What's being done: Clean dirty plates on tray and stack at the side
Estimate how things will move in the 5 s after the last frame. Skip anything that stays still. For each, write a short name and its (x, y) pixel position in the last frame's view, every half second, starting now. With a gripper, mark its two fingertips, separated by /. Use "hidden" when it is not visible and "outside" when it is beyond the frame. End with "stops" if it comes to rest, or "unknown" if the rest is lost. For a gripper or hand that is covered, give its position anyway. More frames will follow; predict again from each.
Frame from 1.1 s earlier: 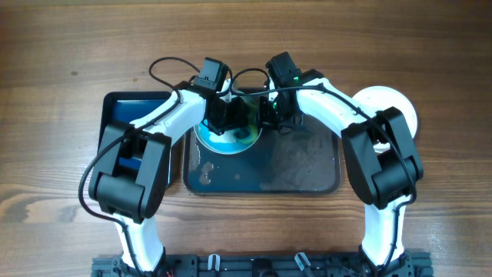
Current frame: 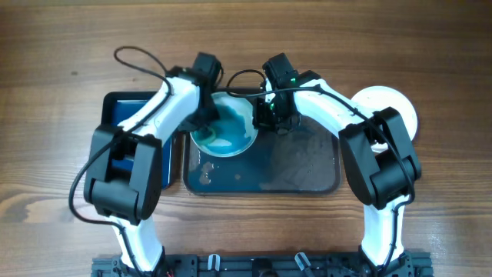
white plate with blue smear: (225, 125) (248, 108) (271, 91) (275, 85) (256, 121) (375, 108) (382, 115) stops
green sponge: (205, 131) (200, 108) (195, 86) (195, 86) (195, 85) (195, 85) (195, 85) (171, 112) (147, 137) (147, 132) (147, 132)
robot's left gripper: (197, 128)/(197, 128) (190, 78)/(190, 78) (190, 77)/(190, 77) (190, 76)/(190, 76) (191, 74)/(191, 74) (191, 74)/(191, 74) (191, 74)/(191, 73) (143, 111)/(143, 111) (118, 124)/(155, 116) (99, 93)/(138, 78) (99, 93)/(138, 78)
robot's right gripper: (256, 127)/(256, 127) (293, 102)/(293, 102) (295, 89)/(296, 88) (299, 85)/(299, 85) (290, 110)/(290, 110) (419, 116)/(419, 116) (397, 128)/(408, 140) (376, 85)/(394, 96) (371, 87)/(394, 101) (346, 72)/(390, 76) (370, 51)/(418, 59)

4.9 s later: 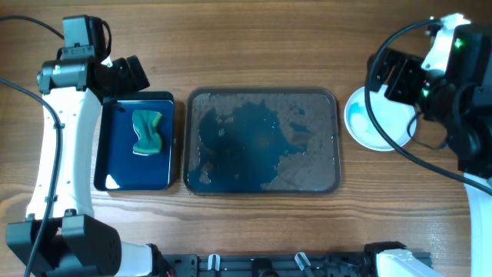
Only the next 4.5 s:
robot's left gripper: (99, 93)/(138, 78) (99, 94)/(138, 78) (99, 94)/(138, 78) (99, 94)/(139, 79) (82, 66)/(127, 52) (100, 131)/(146, 127) (110, 148)/(154, 145) (118, 150)/(161, 148) stops
robot's right gripper: (372, 59)/(420, 71) (366, 120)/(412, 120) (351, 142)/(391, 139) stops

